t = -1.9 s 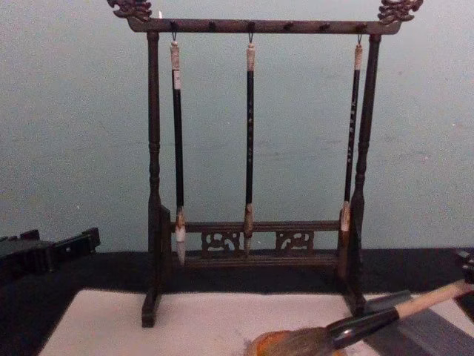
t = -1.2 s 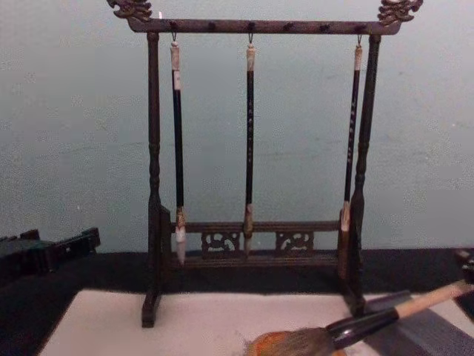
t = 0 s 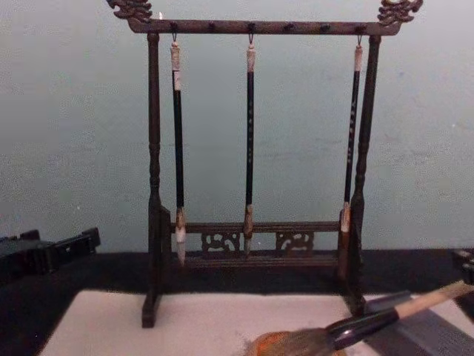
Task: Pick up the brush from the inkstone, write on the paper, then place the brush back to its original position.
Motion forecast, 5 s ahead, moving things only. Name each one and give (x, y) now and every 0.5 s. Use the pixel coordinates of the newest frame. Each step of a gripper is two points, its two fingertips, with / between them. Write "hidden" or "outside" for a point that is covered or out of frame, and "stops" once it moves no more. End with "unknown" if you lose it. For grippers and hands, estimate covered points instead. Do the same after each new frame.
right gripper: (465, 273)/(455, 257) outside outside outside outside outside outside (473, 305)/(462, 251) (467, 308)/(455, 255) (461, 310)/(448, 259) (457, 312)/(440, 261)

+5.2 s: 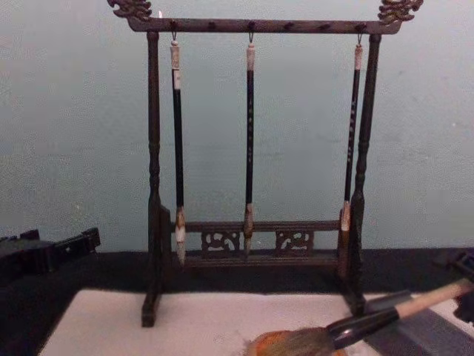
large calligraphy brush with wooden handle: (373, 322) (373, 322) (373, 322) (374, 323) (379, 327) (381, 329) (386, 323) (379, 295) (344, 272) (293, 293) (243, 336)
right gripper: (456, 313)/(437, 261) (453, 314)/(433, 263) (452, 313)/(433, 264) (449, 304)/(436, 272) (451, 291)/(440, 281) (454, 288)/(444, 279) (459, 271)/(452, 264) (447, 227)/(440, 221) (409, 183)/(401, 175) (340, 176)/(333, 169) (279, 208)/(274, 202)

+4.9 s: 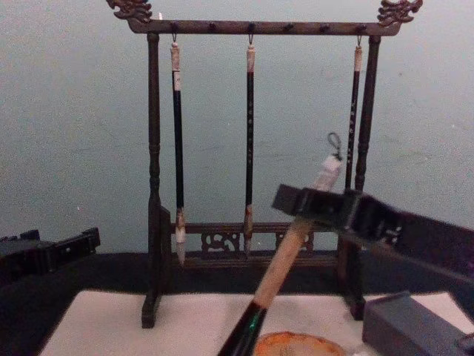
large calligraphy brush with wooden handle: (245, 332) (233, 355) (273, 349) (320, 340) (344, 307) (275, 305) (270, 347) (331, 353) (382, 340) (377, 301) (316, 315)
right gripper: (282, 202)/(277, 196) (266, 233)/(261, 227) (310, 228)/(305, 222) (360, 223)/(356, 217) (393, 190)/(386, 185) (321, 182)/(315, 177) (312, 225)/(307, 220) (375, 241)/(370, 236) (431, 232)/(425, 226) (431, 191)/(425, 185) (368, 198)/(362, 193)

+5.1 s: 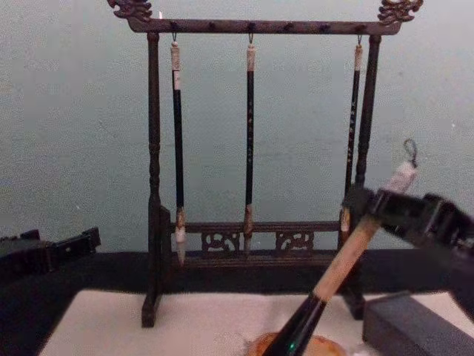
large calligraphy brush with wooden handle: (301, 321) (310, 355) (358, 355) (382, 311) (382, 277) (379, 273) (376, 288) (374, 295) (374, 297) (378, 302) (378, 305)
right gripper: (353, 202)/(347, 197) (355, 245)/(350, 239) (405, 248)/(400, 243) (436, 205)/(430, 200) (448, 190)/(441, 183) (450, 196)/(442, 189) (445, 218)/(438, 211) (444, 228)/(436, 222) (444, 232)/(437, 226) (449, 240)/(441, 235) (449, 245)/(442, 240)

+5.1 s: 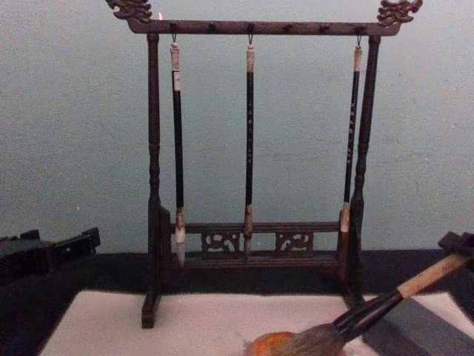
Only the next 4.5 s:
large calligraphy brush with wooden handle: (378, 306) (381, 309) (384, 311) (381, 321) stops
right gripper: (450, 246)/(442, 241) (455, 244)/(438, 238) (461, 242)/(435, 235) (468, 252)/(449, 246) outside outside (449, 248)/(430, 228) (403, 273)/(429, 236) (373, 287)/(430, 239) (376, 284)/(433, 237)

